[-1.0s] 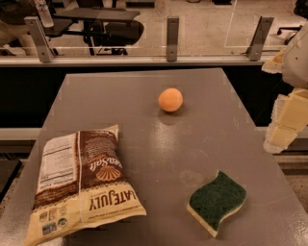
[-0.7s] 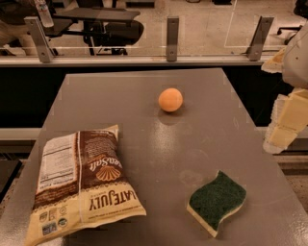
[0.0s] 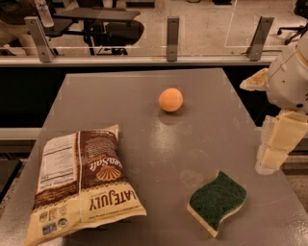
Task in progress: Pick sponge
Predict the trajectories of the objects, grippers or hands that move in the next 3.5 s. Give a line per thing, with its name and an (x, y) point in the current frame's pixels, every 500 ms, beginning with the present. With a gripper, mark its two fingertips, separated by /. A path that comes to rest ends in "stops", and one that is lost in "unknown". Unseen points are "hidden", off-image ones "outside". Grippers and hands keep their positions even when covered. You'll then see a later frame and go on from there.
green and yellow sponge: (217, 202) (217, 202) (217, 202) (216, 202) (215, 202) (215, 196) (213, 178) (212, 167)
robot gripper: (241, 86)/(261, 171) (221, 109)/(254, 200) (202, 131)/(248, 229) (199, 151)/(238, 227) (197, 171)/(227, 225) (195, 178)/(220, 218) (196, 162)/(219, 200) (196, 151)/(218, 188)

